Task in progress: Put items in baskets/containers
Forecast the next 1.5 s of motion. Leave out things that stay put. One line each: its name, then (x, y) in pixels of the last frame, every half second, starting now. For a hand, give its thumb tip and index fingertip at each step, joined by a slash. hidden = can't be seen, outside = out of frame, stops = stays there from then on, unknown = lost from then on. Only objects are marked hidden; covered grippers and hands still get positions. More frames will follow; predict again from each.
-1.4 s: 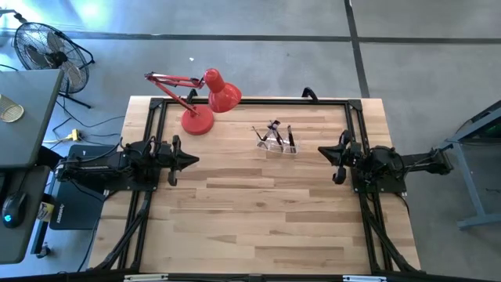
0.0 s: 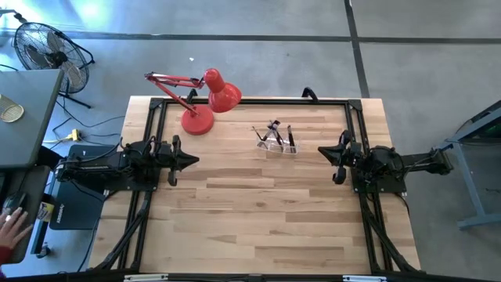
human hand: (0, 217)/(9, 209) (0, 210)/(8, 199) stops

